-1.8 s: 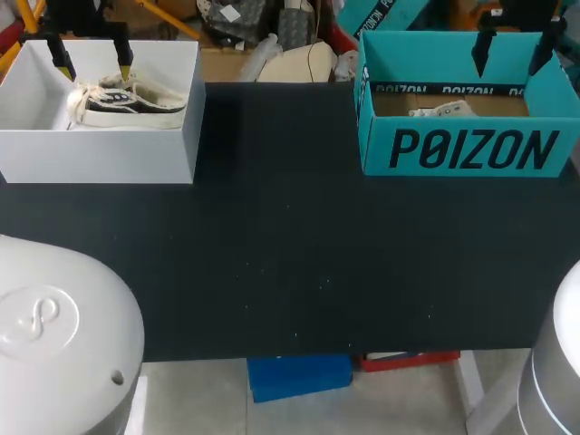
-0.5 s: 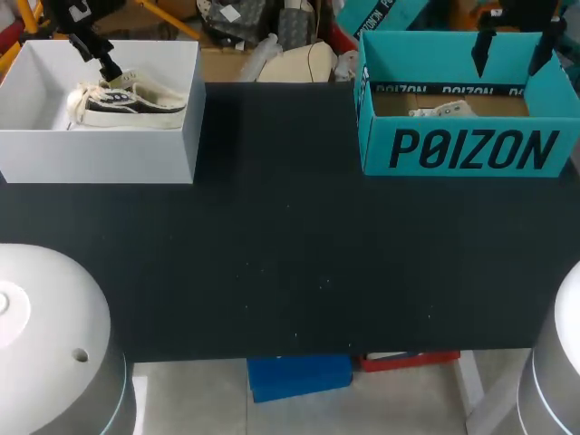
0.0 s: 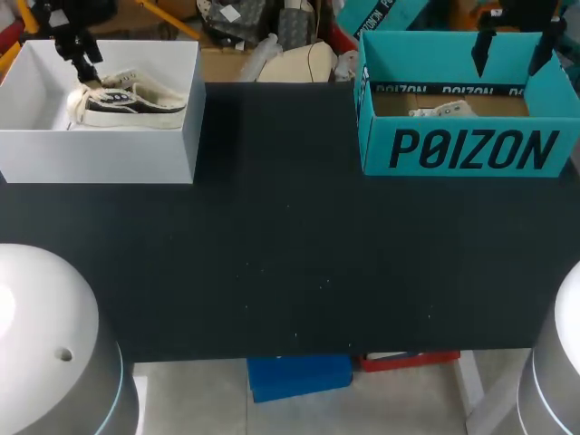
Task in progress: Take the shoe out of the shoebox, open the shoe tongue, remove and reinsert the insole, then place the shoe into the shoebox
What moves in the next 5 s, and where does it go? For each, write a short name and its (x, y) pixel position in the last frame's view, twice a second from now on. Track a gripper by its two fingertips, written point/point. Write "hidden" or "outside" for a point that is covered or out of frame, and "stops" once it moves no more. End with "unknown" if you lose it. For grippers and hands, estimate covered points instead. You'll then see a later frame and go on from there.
black and white canvas sneaker: (127, 103) (127, 103) (127, 103) (127, 103) (127, 103) (127, 104) (127, 98) (126, 70) (129, 25) (160, 31) (202, 75)
robot's left gripper: (99, 61)/(100, 86) (109, 69)/(101, 94) (110, 80)/(102, 103) (120, 86)/(113, 106) (122, 103)/(118, 115) (125, 112)/(121, 124) (126, 114)/(126, 115) (124, 76)/(124, 77) (129, 33)/(128, 34) (157, 34)/(157, 36) (203, 90)/(203, 91)

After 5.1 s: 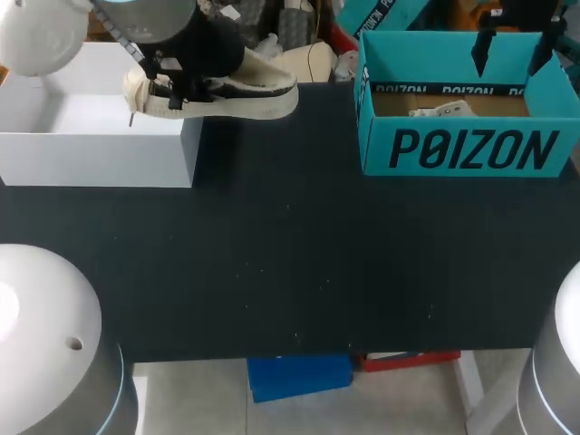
black and white canvas sneaker: (211, 86) (248, 133) (266, 173) (269, 212) (270, 223) stops
robot's left gripper: (210, 97)/(210, 99) (249, 146)/(248, 147) (268, 183)/(267, 184) (270, 219)/(270, 220) (272, 237)/(272, 239) (287, 198)/(281, 228) (262, 155)/(255, 191) (244, 150)/(234, 187) (231, 146)/(222, 183) (216, 156)/(209, 195) (216, 156)/(209, 196)
robot's right gripper: (481, 74)/(527, 74) (481, 74)/(527, 74) (481, 74)/(527, 74) (481, 74)/(527, 74) (481, 74)/(527, 74) (481, 74)/(527, 74) (481, 74)/(527, 74) (481, 74)/(527, 74) (481, 74)/(527, 74) (481, 74)/(527, 74) (443, 78)/(486, 72)

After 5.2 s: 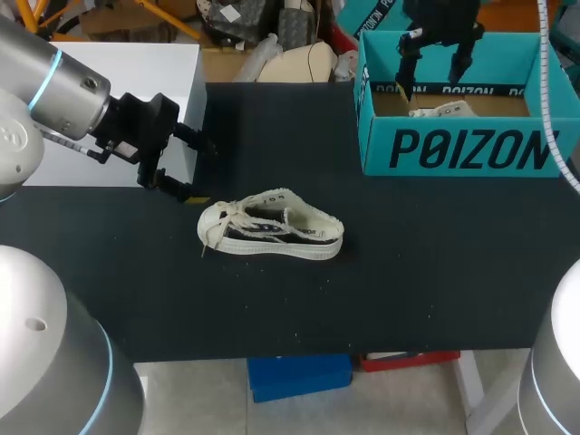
robot's right gripper: (409, 97)/(450, 84) (399, 111)/(425, 82) (352, 162)/(358, 122) (355, 164)/(358, 124) (338, 205)/(345, 165) (335, 203)/(342, 164) (329, 228)/(342, 190) (330, 238)/(339, 201) (320, 246)/(328, 209) (312, 253)/(319, 218) (308, 258)/(314, 223)

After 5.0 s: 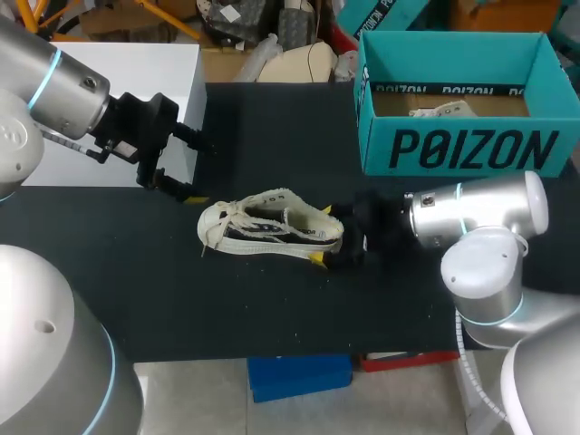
robot's left gripper: (215, 156)/(208, 196) (215, 156)/(208, 196) (216, 151)/(225, 186) (219, 163)/(235, 188) (229, 169)/(259, 189) (231, 169)/(268, 190) (238, 186)/(281, 205) (246, 191)/(288, 212) (244, 192)/(286, 213) (242, 203)/(284, 221) (251, 210)/(291, 229)

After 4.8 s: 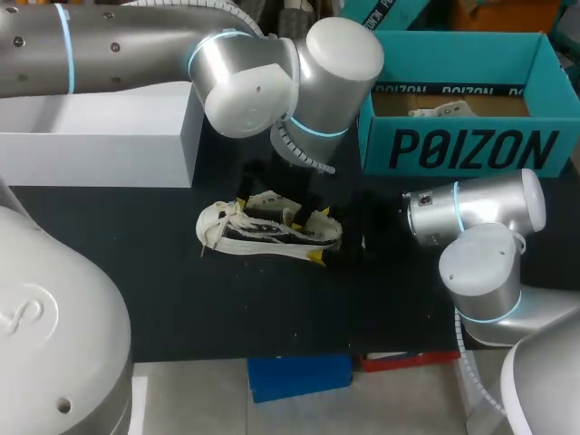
robot's left gripper: (246, 206)/(287, 226) (252, 212)/(288, 231) (265, 220)/(273, 224) (276, 218)/(277, 219) (261, 203)/(262, 204) (231, 204)/(232, 204) (213, 210)/(214, 210) (181, 206)/(212, 216) (171, 207)/(215, 221) (215, 193)/(250, 213) (270, 194)/(273, 198)

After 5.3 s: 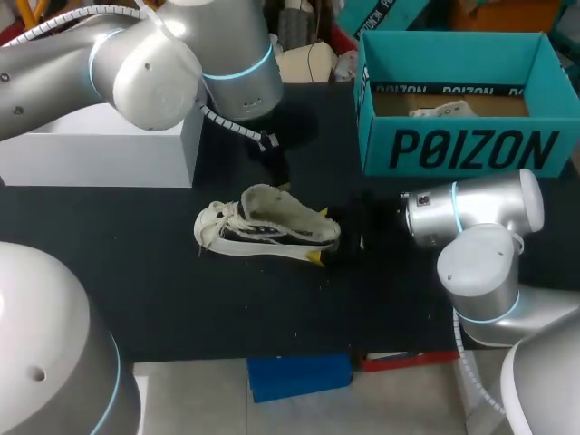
robot's left gripper: (286, 190)/(286, 190) (290, 196)/(290, 196) (280, 197)/(280, 197) (286, 208)/(286, 208) (288, 222)/(288, 222) (286, 222)/(286, 222) (283, 225)/(283, 225) (285, 234)/(285, 234) (285, 244)/(285, 244) (284, 248)/(284, 248) (286, 246)/(283, 252)

